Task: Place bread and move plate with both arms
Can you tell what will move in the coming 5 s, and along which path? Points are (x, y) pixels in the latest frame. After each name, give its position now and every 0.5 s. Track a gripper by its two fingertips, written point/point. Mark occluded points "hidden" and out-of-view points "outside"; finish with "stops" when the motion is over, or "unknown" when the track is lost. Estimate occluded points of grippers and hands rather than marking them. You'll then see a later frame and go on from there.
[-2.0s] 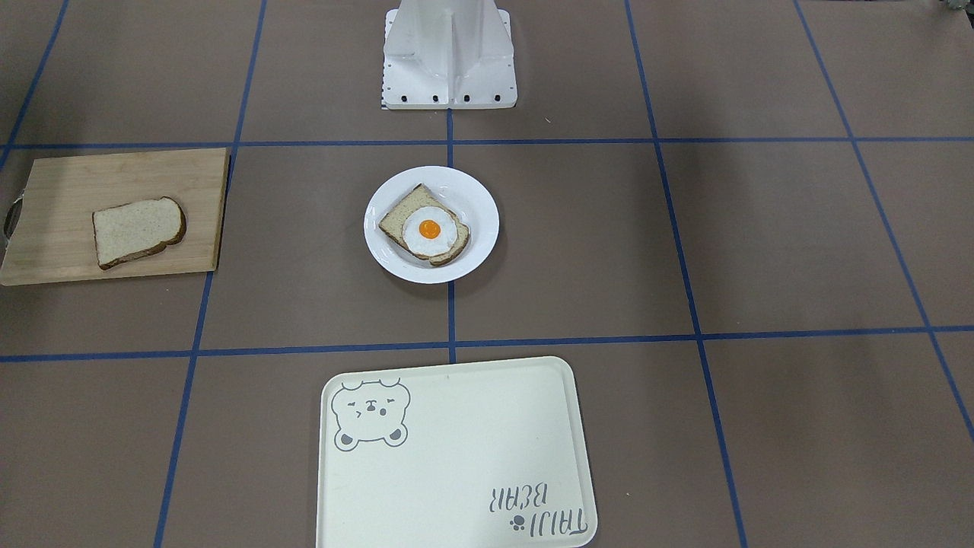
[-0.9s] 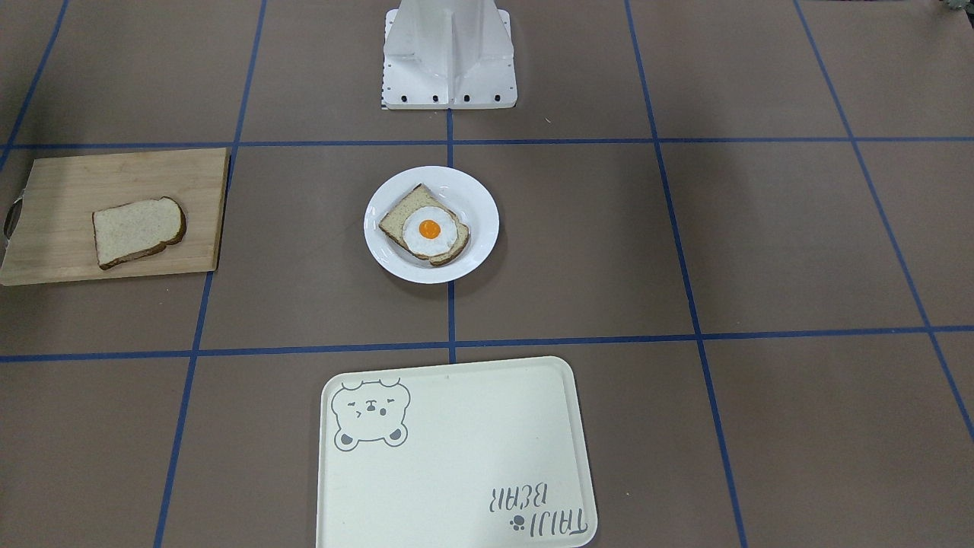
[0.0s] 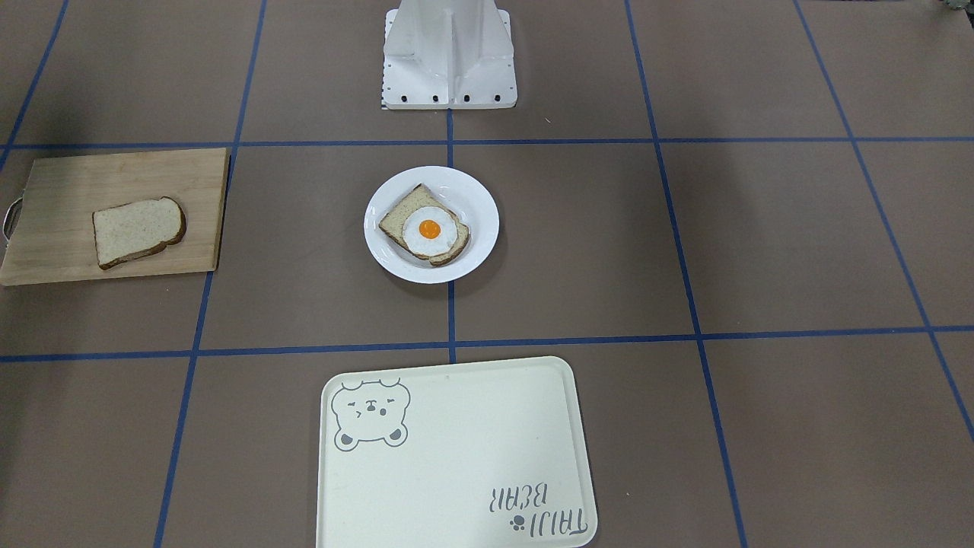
plain bread slice: (137, 231) (137, 231) (137, 231) (137, 231) (137, 231) (136, 231) (130, 229) (124, 227) (134, 224) (162, 224) (254, 232)
robot's right gripper: outside (64, 240)/(19, 245) (97, 234)/(67, 239) (102, 225)/(76, 230) (109, 224)/(86, 229) (106, 226)/(94, 228) (95, 220)/(91, 221) (86, 214)/(83, 214) (78, 206)/(76, 207) (113, 200)/(111, 200) (202, 213)/(201, 213)

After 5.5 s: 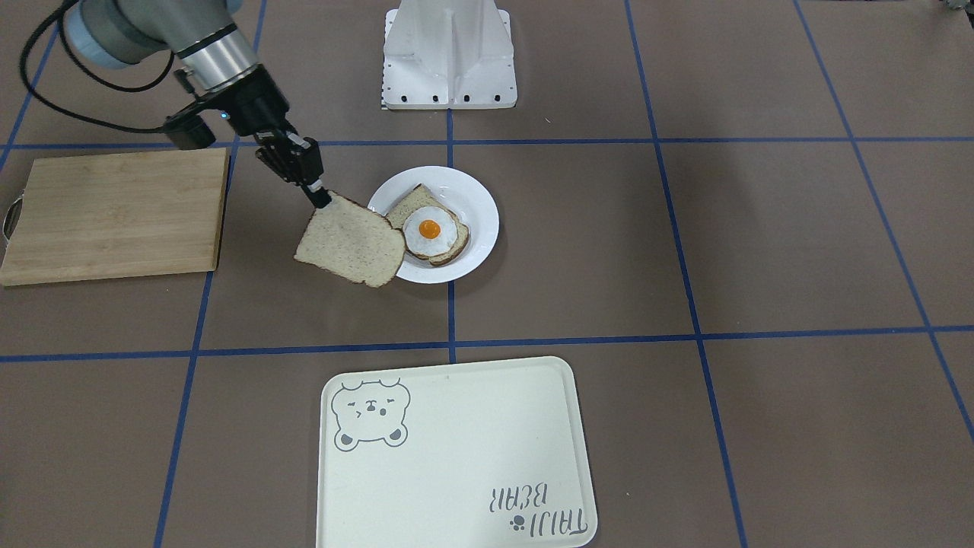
plain bread slice: (352, 241) (383, 230) (415, 220) (427, 218) (432, 219) stops
robot's left gripper: outside outside outside outside outside outside/(943, 198) (810, 225)/(761, 194) (664, 194)/(628, 169) (549, 180)/(515, 161) (501, 187)/(473, 174) (487, 193)/(465, 185)
robot's right gripper: (342, 203)/(340, 203) (404, 199)/(403, 199) (411, 188)/(410, 187) (413, 196)/(393, 191) (333, 253)/(283, 238) (121, 312)/(51, 305) outside outside outside stops

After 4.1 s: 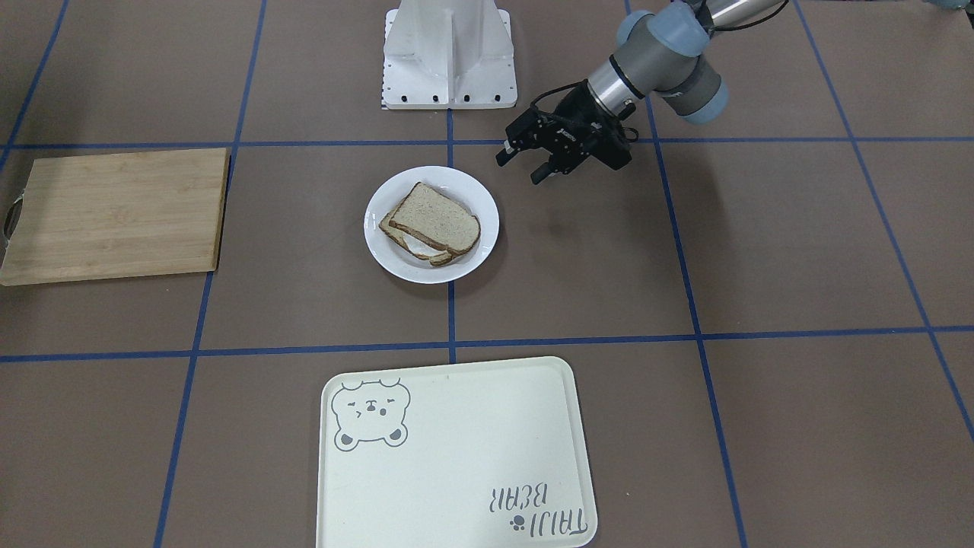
plain bread slice: (435, 219) (435, 219) (435, 219) (434, 219) (433, 219) (425, 223) (416, 228) (419, 266) (436, 342) (453, 418) (464, 466)
white round plate: (431, 224) (431, 224) (430, 224) (430, 225) (429, 225) (421, 230) (412, 234) (416, 271) (432, 345) (448, 418) (458, 466)
bread slice with fried egg: (425, 227) (425, 227) (424, 227) (424, 227) (423, 227) (414, 232) (405, 238) (408, 276) (425, 351) (441, 425) (452, 473)
robot's left gripper: (532, 181)/(500, 163) (496, 189)/(470, 178) (487, 194)/(465, 187) (485, 195)/(465, 190) (476, 201)/(458, 197) (463, 199)/(459, 198) (452, 187)/(451, 186) (463, 238)/(462, 237) (481, 356)/(480, 357) (487, 402)/(486, 403) (489, 385)/(475, 393)

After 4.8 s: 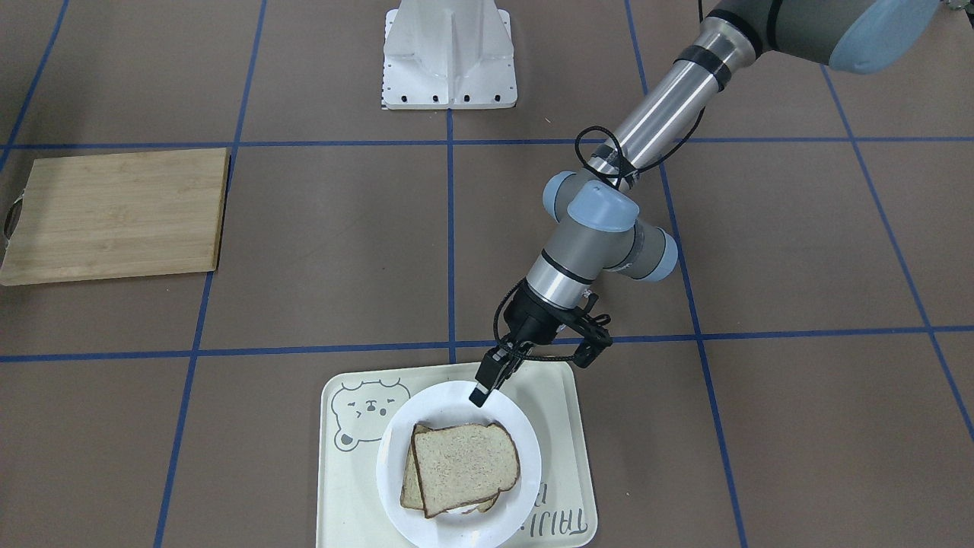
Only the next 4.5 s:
robot's left gripper: (484, 398)/(480, 400) (515, 350)/(485, 358) (608, 317)/(565, 318) (801, 317)/(740, 306) outside/(906, 278) outside outside outside outside outside

